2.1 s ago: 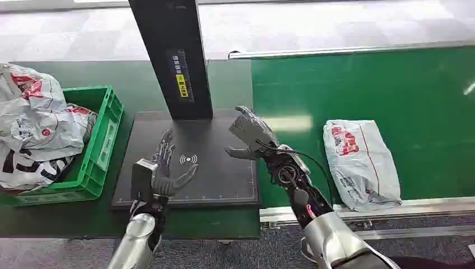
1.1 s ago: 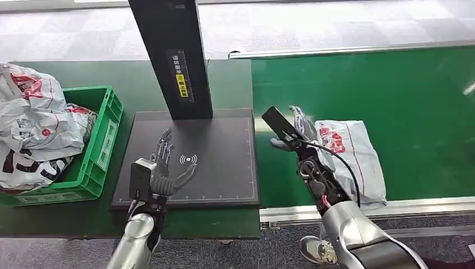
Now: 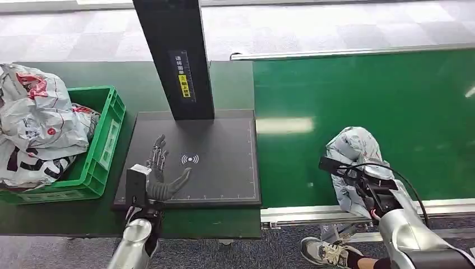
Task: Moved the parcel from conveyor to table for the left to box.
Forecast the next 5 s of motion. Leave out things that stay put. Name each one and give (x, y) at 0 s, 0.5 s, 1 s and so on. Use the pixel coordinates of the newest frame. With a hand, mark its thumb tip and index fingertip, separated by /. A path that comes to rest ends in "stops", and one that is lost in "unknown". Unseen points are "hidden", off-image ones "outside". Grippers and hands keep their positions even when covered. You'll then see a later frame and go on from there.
white plastic parcel with red print: (358, 171) (339, 154) (295, 86) (242, 133) (229, 148) (225, 155) (223, 160) stops
left robot hand: (190, 169)/(163, 135) (185, 168)/(157, 135) (180, 164)/(146, 133) (159, 153)/(114, 130) (155, 151)/(108, 129) (155, 152)/(109, 129) (157, 152)/(110, 129) (161, 153)/(117, 130) (173, 156)/(133, 129) (201, 168)/(172, 129) (250, 204)/(243, 145)
right robot hand: (332, 160)/(352, 144) (320, 145)/(338, 130) (290, 95)/(312, 74) (236, 130)/(250, 111) (223, 137)/(231, 113) (220, 138)/(222, 105) (219, 137)/(220, 96) (227, 129)/(243, 80) (233, 124)/(254, 77) (241, 119)/(261, 81) (254, 110)/(280, 76)

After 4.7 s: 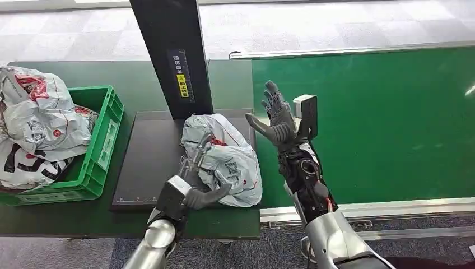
white plastic parcel with red print: (223, 160) (223, 160) (222, 160) (197, 148) (189, 146) (197, 146) (200, 146) (197, 146) (186, 152) (177, 158) (174, 161)
left robot hand: (229, 185)/(210, 133) (263, 217)/(265, 152) (269, 223)/(290, 178) (235, 175)/(232, 139) (221, 165)/(213, 141) (229, 171)/(228, 148) (226, 172)/(224, 155) (219, 169)/(217, 152) (175, 144)/(164, 121) (128, 121)/(109, 93) (98, 112)/(75, 84)
right robot hand: (246, 114)/(269, 82) (259, 106)/(286, 73) (261, 103)/(290, 69) (265, 112)/(295, 80) (260, 114)/(290, 81) (257, 108)/(286, 74) (258, 114)/(286, 80) (259, 117)/(289, 83) (262, 117)/(292, 82) (263, 116)/(292, 81) (257, 116)/(283, 79)

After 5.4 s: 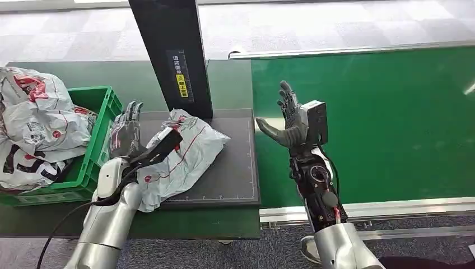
white plastic parcel with red print: (174, 161) (176, 161) (179, 162) (188, 164) (199, 171) (198, 168) (178, 148) (119, 132) (53, 127) (11, 115) hidden
left robot hand: (160, 131)/(141, 103) (167, 138)/(153, 113) (174, 146)/(165, 122) (189, 150)/(183, 130) (206, 158)/(202, 144) (203, 154)/(200, 138) (174, 134)/(171, 115) (105, 124)/(97, 104) (47, 119)/(38, 95) (1, 117)/(0, 100) outside
right robot hand: (257, 118)/(283, 82) (255, 120)/(281, 82) (254, 121)/(278, 83) (252, 119)/(277, 81) (253, 117)/(278, 79) (254, 118)/(280, 80) (256, 119)/(281, 82) (256, 122)/(280, 84) (258, 124)/(282, 87) (257, 126)/(281, 88) (246, 129)/(267, 90)

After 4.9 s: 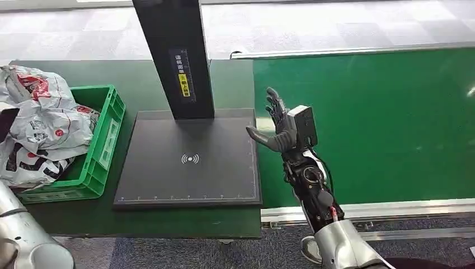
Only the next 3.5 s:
crumpled white parcel with red logos: (50, 111) (53, 115) (55, 116) (58, 117) stops
left robot hand: outside outside outside outside outside (41, 88)/(4, 83) (169, 142)/(137, 109) (186, 152)/(158, 117)
right robot hand: (247, 128)/(269, 88) (242, 135)/(261, 94) (238, 138)/(255, 97) (235, 139)/(252, 98) (232, 140)/(248, 98) (231, 140)/(247, 97) (232, 134)/(251, 91) (232, 137)/(249, 97)

